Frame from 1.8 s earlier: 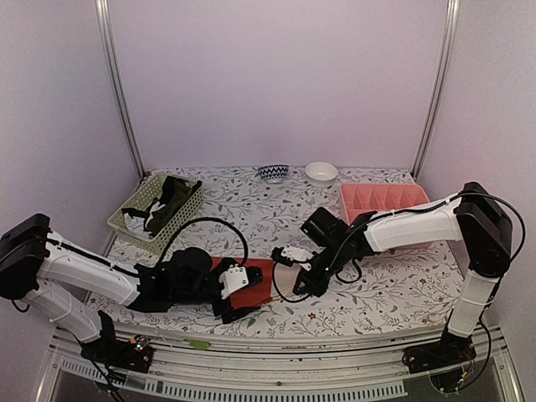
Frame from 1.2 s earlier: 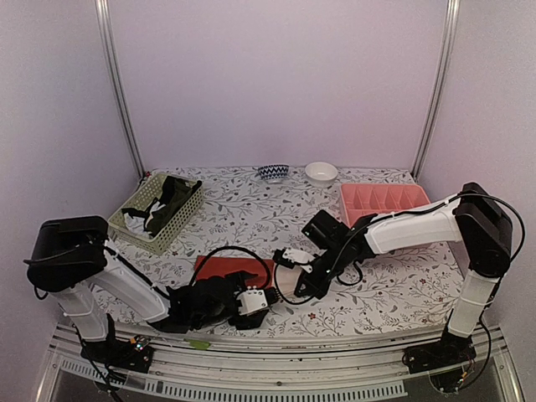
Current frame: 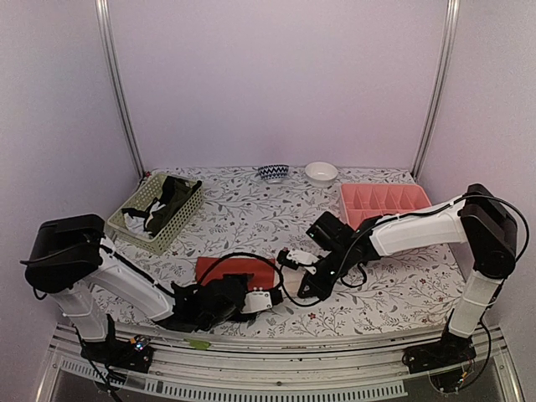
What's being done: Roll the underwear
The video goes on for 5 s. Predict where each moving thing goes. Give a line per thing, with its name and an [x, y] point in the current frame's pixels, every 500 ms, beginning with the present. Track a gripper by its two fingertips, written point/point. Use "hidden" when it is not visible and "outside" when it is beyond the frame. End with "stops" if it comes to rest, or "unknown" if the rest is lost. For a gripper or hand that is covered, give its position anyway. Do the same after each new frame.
robot's left gripper: [251, 275]/[256, 300] [239, 287]/[241, 303] [234, 302]/[234, 303] [234, 295]/[234, 295] [235, 283]/[235, 284] [234, 271]/[234, 271] [235, 256]/[231, 267] [223, 239]/[223, 250] [225, 259]/[226, 265] [226, 265]/[228, 272] [228, 266]/[228, 266]
robot's right gripper: [300, 294]/[300, 294] [301, 295]/[301, 295] [300, 295]/[300, 295] [300, 294]/[300, 294] [296, 287]/[296, 287] [295, 272]/[295, 272] [295, 270]/[296, 269] [299, 268]/[304, 263] [298, 261]/[304, 258] [301, 266]/[307, 262] [301, 266]/[306, 263]

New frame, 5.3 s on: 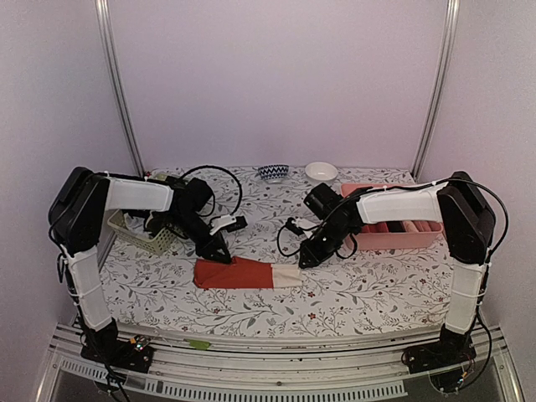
robot's left gripper: [229, 258]/[230, 262] [231, 263]/[232, 269] [232, 263]/[232, 265] [232, 256]/[232, 262] [236, 268]/[237, 273] [233, 267]/[233, 268] [233, 263]/[233, 264] [217, 238]/[223, 261] [209, 245]/[217, 269] [208, 271]/[214, 286] [224, 229]/[227, 253]
robot's right gripper: [301, 266]/[306, 263] [301, 266]/[306, 263] [301, 265]/[306, 263] [301, 265]/[306, 263] [301, 266]/[306, 263] [302, 267]/[306, 264] [302, 268]/[306, 265] [295, 258]/[299, 256] [282, 258]/[284, 256] [286, 269]/[286, 269] [271, 300]/[274, 299]

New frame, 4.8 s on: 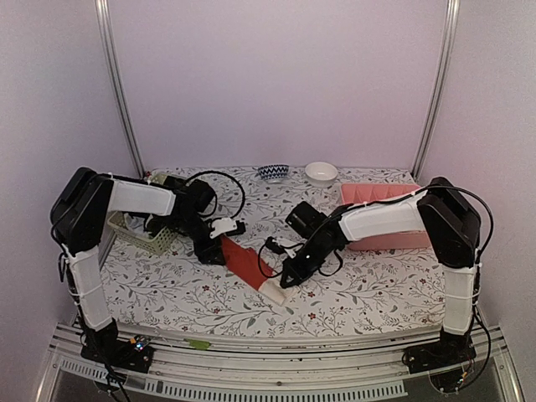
robot's left gripper: [219, 244]/[222, 263] [217, 220]/[221, 245] [210, 225]/[222, 244] [212, 218]/[224, 237] [227, 233]/[238, 253] [245, 236]/[244, 251] [246, 250]/[242, 260] [249, 252]/[244, 262] [250, 257]/[247, 263] [249, 259]/[249, 259] [250, 257]/[250, 258]
robot's right gripper: [282, 287]/[282, 287] [270, 276]/[273, 275] [267, 286]/[268, 286] [257, 292]/[259, 291] [269, 272]/[271, 272] [269, 279]/[271, 279] [266, 291]/[268, 291] [261, 293]/[266, 294] [259, 299]/[265, 299] [254, 299]/[260, 299] [253, 304]/[263, 304]

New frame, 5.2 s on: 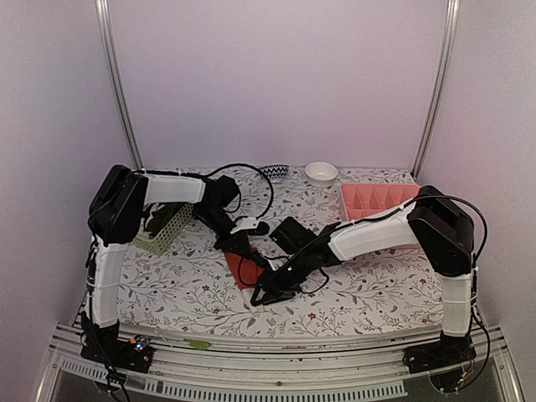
red underwear with cream waistband: [250, 271] [249, 271] [250, 270] [250, 268] [250, 267] [250, 266] [250, 265] [252, 264] [256, 260] stops
robot's left gripper: [250, 257]/[250, 257] [251, 256]/[251, 256] [250, 255]/[250, 255] [249, 249]/[249, 249] [250, 247]/[250, 247] [247, 237]/[246, 249] [214, 230]/[217, 244] [222, 238]/[223, 247] [241, 218]/[243, 228] [210, 133]/[222, 161] [222, 255]/[220, 290]
robot's right gripper: [253, 303]/[263, 303] [259, 304]/[260, 304] [264, 299]/[265, 299] [272, 297]/[272, 297] [276, 293]/[276, 293] [273, 291]/[278, 291] [278, 275]/[286, 275] [287, 277]/[295, 276] [288, 272]/[296, 271] [265, 199]/[288, 193] [252, 230]/[266, 229]

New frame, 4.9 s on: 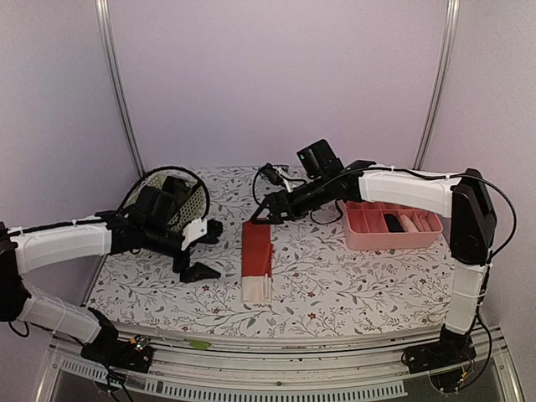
red underwear with cream waistband: [256, 260] [256, 260] [256, 260] [256, 260] [254, 264] [249, 269] [249, 269] [250, 268] [249, 267] [246, 266] [242, 260]
robot's left gripper: [219, 242]/[220, 275] [241, 285]/[236, 312] [251, 288]/[248, 301] [252, 291]/[248, 303] [253, 301]/[252, 303] [237, 319]/[236, 319] [240, 299]/[240, 299] [242, 285]/[242, 285] [242, 284]/[242, 284] [241, 282]/[240, 282] [234, 275]/[234, 278]
robot's right gripper: [252, 221]/[269, 218] [254, 265]/[259, 268] [259, 277]/[262, 279] [262, 280]/[263, 281] [263, 281]/[265, 282] [270, 292]/[273, 293] [278, 272]/[283, 272] [276, 273]/[282, 272] [262, 277]/[266, 278] [251, 283]/[255, 283] [243, 280]/[245, 280]

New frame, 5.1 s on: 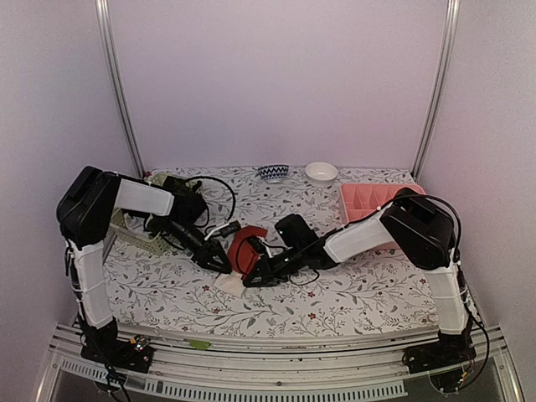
red underwear with cream waistband: [241, 259] [241, 259] [242, 262] [243, 266] [244, 271] [242, 271] stops
robot's left gripper: [230, 267]/[230, 272] [213, 274]/[208, 289] [228, 277]/[221, 292] [231, 285]/[230, 287] [233, 301]/[232, 302] [233, 301]/[232, 301] [231, 302]/[231, 302] [222, 255]/[219, 262] [206, 264]/[204, 281] [231, 290]/[227, 308] [233, 295]/[232, 300]
robot's right gripper: [244, 284]/[246, 285] [245, 288]/[247, 289] [246, 284]/[249, 285] [270, 269]/[277, 270] [270, 286]/[279, 276] [235, 309]/[241, 290] [237, 303]/[238, 302] [243, 304]/[244, 303] [245, 298]/[246, 298] [241, 299]/[242, 299] [242, 295]/[244, 296]

